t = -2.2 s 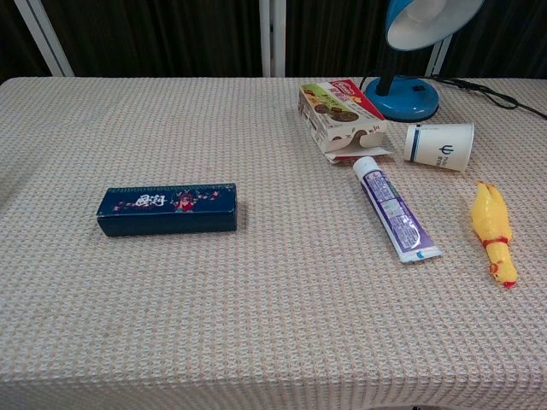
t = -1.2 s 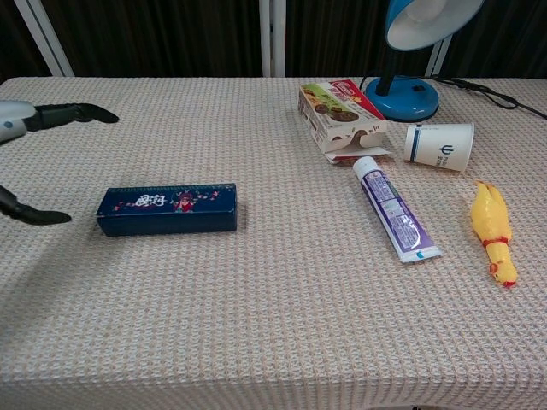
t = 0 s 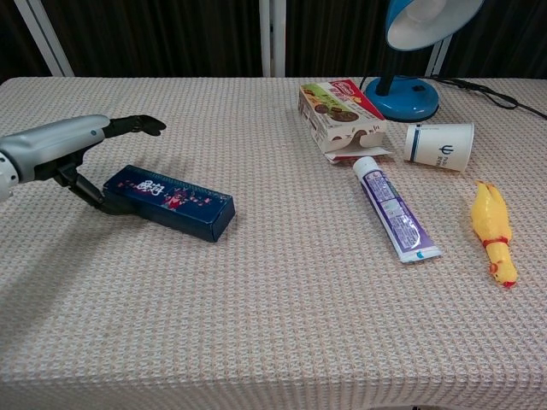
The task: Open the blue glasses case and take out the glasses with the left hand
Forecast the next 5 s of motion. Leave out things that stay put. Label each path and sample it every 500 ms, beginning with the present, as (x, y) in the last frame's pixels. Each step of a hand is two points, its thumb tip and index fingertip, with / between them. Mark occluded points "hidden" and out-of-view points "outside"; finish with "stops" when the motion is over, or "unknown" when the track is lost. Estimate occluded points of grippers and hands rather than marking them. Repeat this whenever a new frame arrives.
left robot hand: (135, 209)/(165, 127) (130, 206)/(170, 124) (138, 212)/(181, 140) (143, 215)/(185, 151) (146, 212)/(185, 152) (149, 207)/(185, 154) (152, 204)/(184, 158) (154, 200)/(183, 160) (155, 195)/(179, 158) (155, 191)/(176, 158) (159, 191)/(178, 165)

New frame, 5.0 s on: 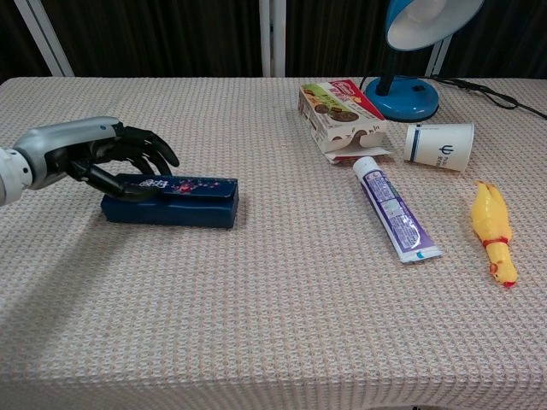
blue glasses case: (170, 201) (163, 200) (159, 193) (159, 188) (160, 191) (160, 191) (153, 209) (148, 219) (140, 221) (127, 221) (105, 218)
left robot hand: (159, 191)/(178, 165) (155, 186)/(169, 163) (145, 166)/(157, 136) (117, 152)/(140, 105) (83, 158)/(123, 100) (81, 205)/(131, 150) (93, 237)/(150, 179) (156, 226)/(216, 166) (179, 212)/(235, 164) (179, 197)/(229, 167) (152, 168)/(196, 145)

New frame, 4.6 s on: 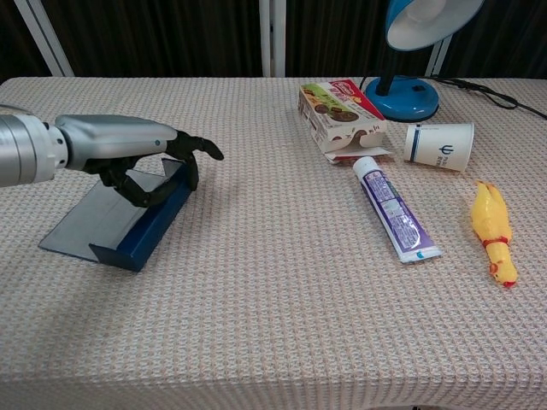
blue glasses case: (121, 219) (99, 217) (83, 229) (67, 245) (58, 258) (58, 259) (58, 259) (58, 259) (58, 259) (69, 259) (82, 251)
thin-framed glasses: hidden (130, 201) (103, 206) (74, 215) (61, 227) (61, 227) (61, 227) (61, 227) (61, 227) (63, 229) (68, 226)
left robot hand: (175, 184)/(222, 158) (144, 163)/(187, 140) (104, 160)/(147, 142) (68, 165)/(111, 151) (61, 180)/(103, 155) (65, 186)/(105, 136) (67, 198)/(102, 138) (75, 210)/(103, 154) (77, 212)/(103, 159) (80, 211)/(106, 161) (85, 205)/(110, 158)

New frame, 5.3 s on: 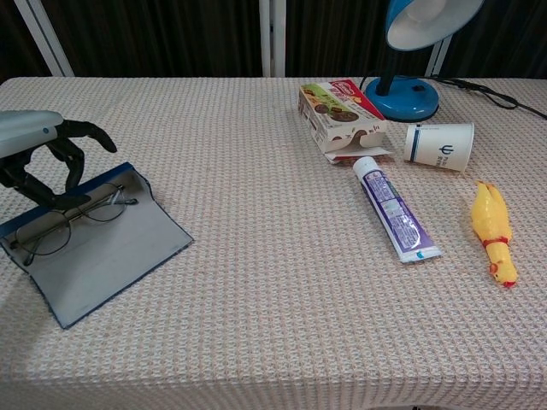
blue glasses case: (92, 240) (106, 210) (114, 200) stops
thin-framed glasses: (74, 220) (106, 210) (136, 224) (137, 215) (133, 210) (133, 210) (133, 209) (132, 208) (134, 209) (143, 225) (145, 235)
left robot hand: (90, 198)/(115, 151) (107, 173)/(134, 121) (116, 163)/(144, 113) (110, 155)/(137, 91) (106, 165)/(130, 90) (121, 198)/(141, 127) (135, 218)/(154, 150) (137, 220)/(153, 156) (144, 225)/(162, 163) (156, 228)/(174, 184) (164, 238)/(183, 199)

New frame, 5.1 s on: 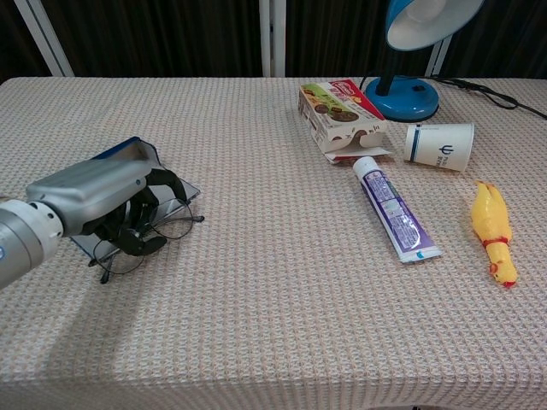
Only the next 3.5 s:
thin-framed glasses: (145, 237) (162, 227) (168, 228) (192, 213) (248, 225) (287, 240) stops
left robot hand: (165, 240)/(185, 202) (174, 225)/(177, 213) (180, 227)/(177, 220) (197, 217)/(189, 210) (243, 228)/(252, 206) (263, 234)/(290, 183) (209, 199)/(244, 101) outside

